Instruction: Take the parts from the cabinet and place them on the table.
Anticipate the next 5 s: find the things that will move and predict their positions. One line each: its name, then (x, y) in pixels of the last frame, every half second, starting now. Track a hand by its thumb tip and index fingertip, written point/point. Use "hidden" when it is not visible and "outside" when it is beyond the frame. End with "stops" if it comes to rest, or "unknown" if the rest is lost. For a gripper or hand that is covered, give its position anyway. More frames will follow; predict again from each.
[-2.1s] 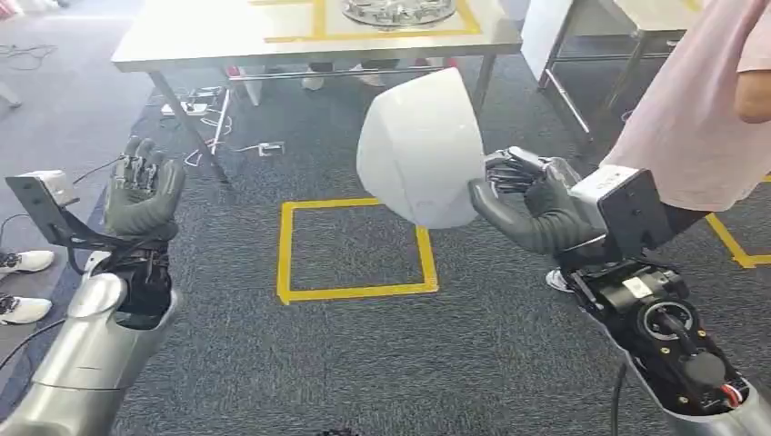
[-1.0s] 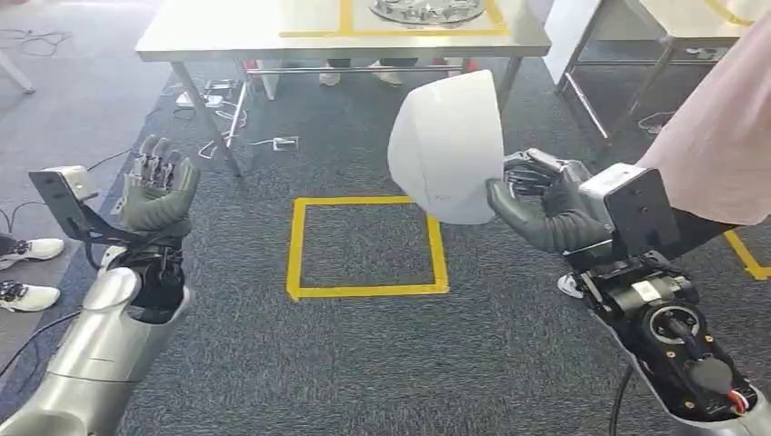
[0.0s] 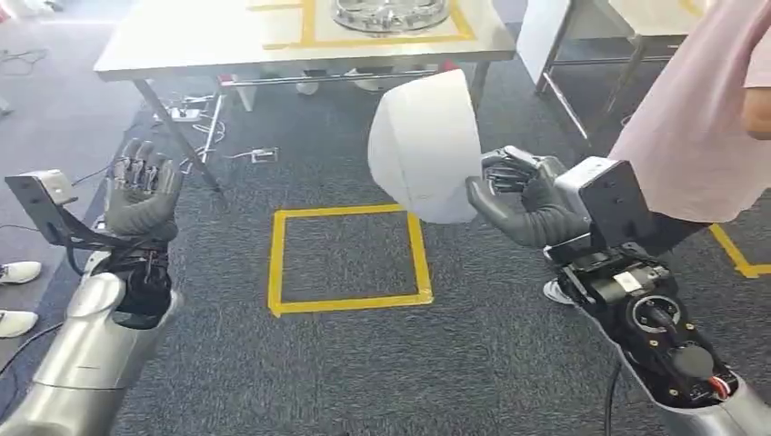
white mirror cover: (426, 147) (445, 152) (422, 152) (438, 152) (431, 153) (424, 154) (435, 153) (445, 153) (429, 152) (440, 153) (429, 149)
left robot hand: (172, 164)/(147, 143) (194, 158)/(172, 137) (175, 166)/(151, 147) (188, 164)/(166, 144) (187, 165)/(163, 145) (185, 165)/(160, 145) (195, 162)/(171, 142) (204, 159)/(182, 139) (187, 166)/(163, 145) (200, 162)/(177, 139) (188, 160)/(165, 138)
right robot hand: (471, 182)/(470, 165) (493, 185)/(493, 170) (469, 183)/(469, 167) (484, 184)/(484, 168) (477, 187)/(477, 170) (472, 188)/(472, 170) (481, 189)/(481, 171) (490, 189)/(490, 171) (471, 186)/(471, 169) (485, 185)/(485, 170) (475, 181)/(474, 164)
person's hand: outside outside outside (699, 165)/(711, 176) (672, 187)/(683, 200) (663, 222)/(673, 236) (678, 254)/(687, 269) (693, 286)/(701, 303) (685, 301)/(694, 318) (713, 333)/(720, 351) (699, 330)/(710, 351)

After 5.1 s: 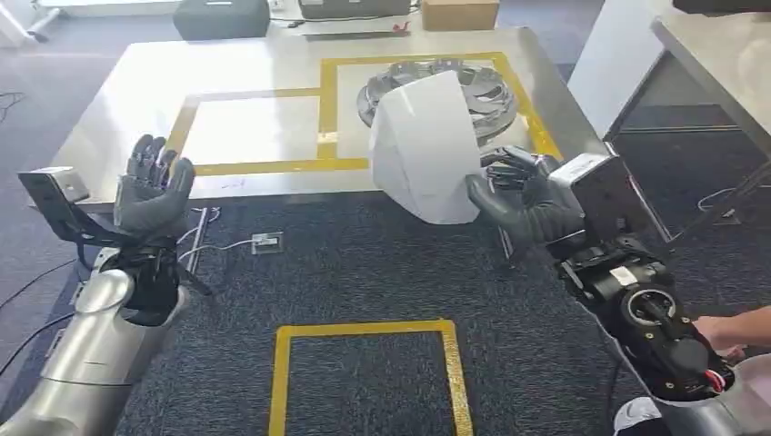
white mirror cover: (425, 148) (419, 142) (412, 135) (429, 139) (412, 140) (428, 142) (411, 132) (419, 134) (402, 131) (382, 132) (384, 135)
left robot hand: (184, 160)/(160, 139) (188, 160)/(164, 137) (192, 159)/(167, 136) (213, 155)/(189, 130) (195, 159)/(171, 135) (214, 158)/(191, 134) (199, 162)/(174, 137) (212, 157)/(188, 132) (199, 150)/(172, 125) (187, 147)/(158, 123) (198, 145)/(169, 120)
right robot hand: (471, 179)/(470, 163) (463, 172)/(461, 154) (454, 164)/(453, 146) (471, 167)/(470, 151) (452, 165)/(451, 148) (469, 168)/(467, 150) (448, 160)/(447, 143) (458, 161)/(457, 144) (438, 157)/(441, 140) (418, 157)/(422, 139) (420, 159)/(424, 142)
person's hand: (694, 328)/(706, 349) (710, 343)/(720, 364) (725, 358)/(735, 379) outside outside outside outside outside outside outside outside

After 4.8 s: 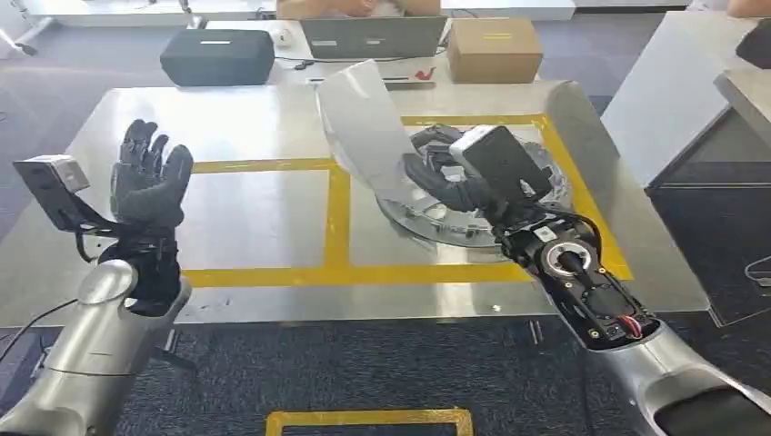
white mirror cover: (371, 134) (367, 136) (364, 138) (357, 137) (336, 135) (326, 145) (345, 172) (355, 188) (352, 232) (365, 221) (367, 222)
left robot hand: (182, 147)/(152, 123) (184, 149)/(155, 125) (181, 148)/(152, 124) (182, 145)/(152, 119) (176, 143)/(145, 117) (199, 139)/(170, 113) (222, 136)/(195, 111) (237, 135)/(212, 111) (240, 137)/(214, 113) (219, 140)/(212, 125) (185, 154)/(200, 143)
right robot hand: (407, 158)/(411, 140) (405, 160)/(407, 144) (400, 163)/(402, 146) (391, 162)/(392, 145) (370, 158)/(369, 141) (354, 161)/(354, 146) (360, 188)/(365, 164) (369, 202)/(367, 176) (372, 212)/(370, 154) (393, 201)/(379, 147) (438, 185)/(416, 144)

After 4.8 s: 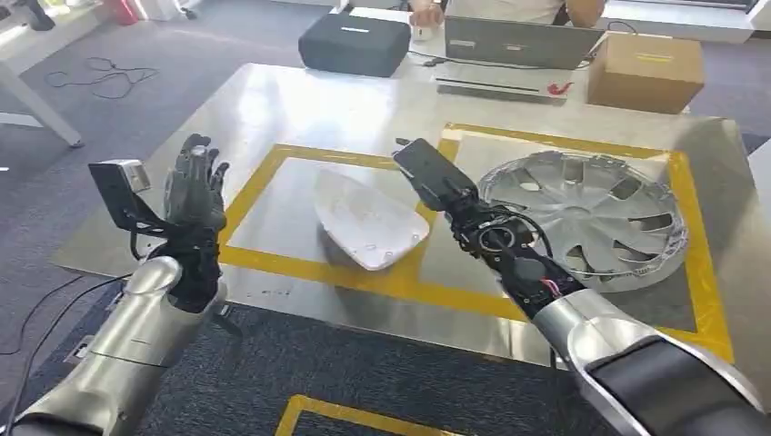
white mirror cover: (367, 220) (367, 224) (360, 220) (382, 232) (337, 220) (371, 195) (352, 172) (381, 154) (370, 140) (358, 122) (348, 103)
left robot hand: (199, 147)/(207, 137) (165, 164)/(189, 152) (163, 166)/(188, 153) (172, 166)/(196, 153) (153, 170)/(178, 155) (164, 158)/(189, 146) (153, 159)/(181, 145) (165, 154)/(192, 142) stops
right robot hand: (419, 188)/(398, 141) (466, 181)/(445, 149) (492, 187)/(465, 159) (506, 184)/(475, 157) (496, 181)/(465, 152) (506, 181)/(475, 152) (500, 178)/(468, 150) (509, 180)/(477, 152) stops

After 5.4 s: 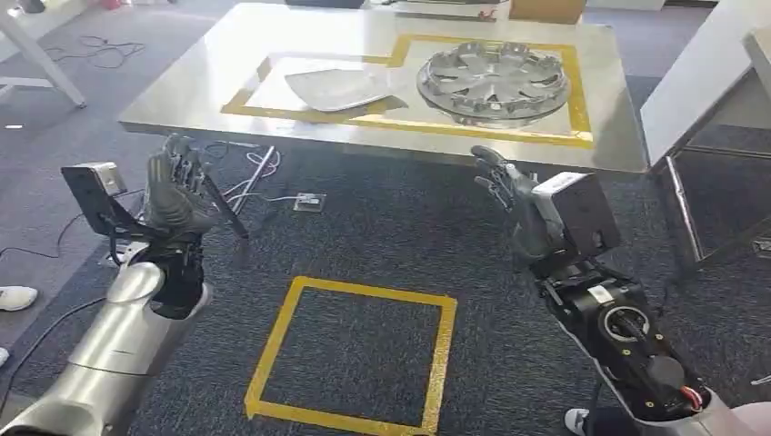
white mirror cover: (341, 88) (361, 73) (339, 59) (340, 54) (337, 56) (284, 62) (229, 69) (173, 80) (111, 96) (55, 113) (8, 127)
left robot hand: (158, 154)/(188, 139) (187, 149)/(214, 135) (157, 157)/(187, 142) (168, 157)/(197, 142) (163, 156)/(192, 142) (150, 156)/(177, 154) (147, 155)/(173, 148) (152, 155)/(181, 141) (150, 157)/(181, 145) stops
right robot hand: (508, 177)/(473, 149) (540, 181)/(504, 152) (510, 176)/(475, 148) (521, 181)/(485, 153) (512, 185)/(472, 155) (502, 187)/(459, 154) (501, 187)/(457, 154) (505, 187)/(461, 154) (505, 187)/(461, 154) stops

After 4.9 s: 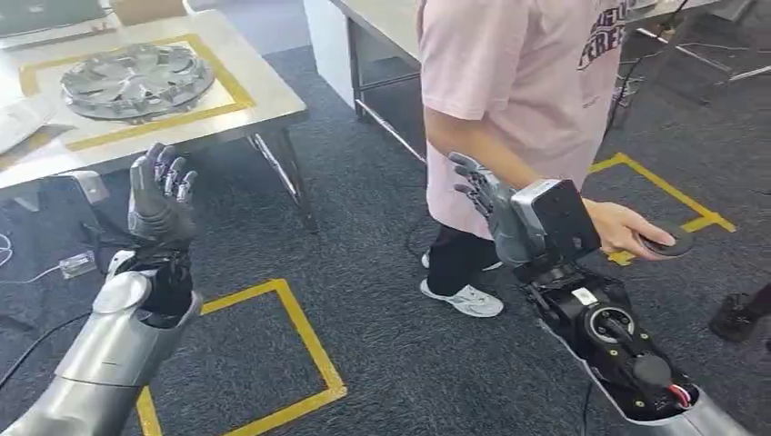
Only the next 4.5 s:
left robot hand: (140, 160)/(171, 148) (169, 149)/(198, 139) (150, 153)/(181, 140) (167, 152)/(197, 141) (149, 160)/(178, 149) (159, 157)/(187, 146) (140, 157)/(169, 146) (141, 159)/(170, 147) (149, 161)/(177, 148) (161, 153)/(189, 142)
right robot hand: (498, 187)/(451, 155) (518, 193)/(471, 158) (501, 195)/(452, 159) (511, 203)/(456, 166) (492, 202)/(435, 166) (503, 204)/(445, 167) (488, 201)/(431, 163) (487, 202)/(429, 164) (492, 205)/(431, 167) (505, 208)/(442, 170)
person's hand: (672, 241)/(660, 258) (629, 255)/(617, 266) (514, 245)/(507, 255) (461, 248)/(447, 256) (392, 248)/(377, 257) (366, 252)/(352, 259) (331, 227)/(318, 236) outside outside (123, 245)/(111, 251)

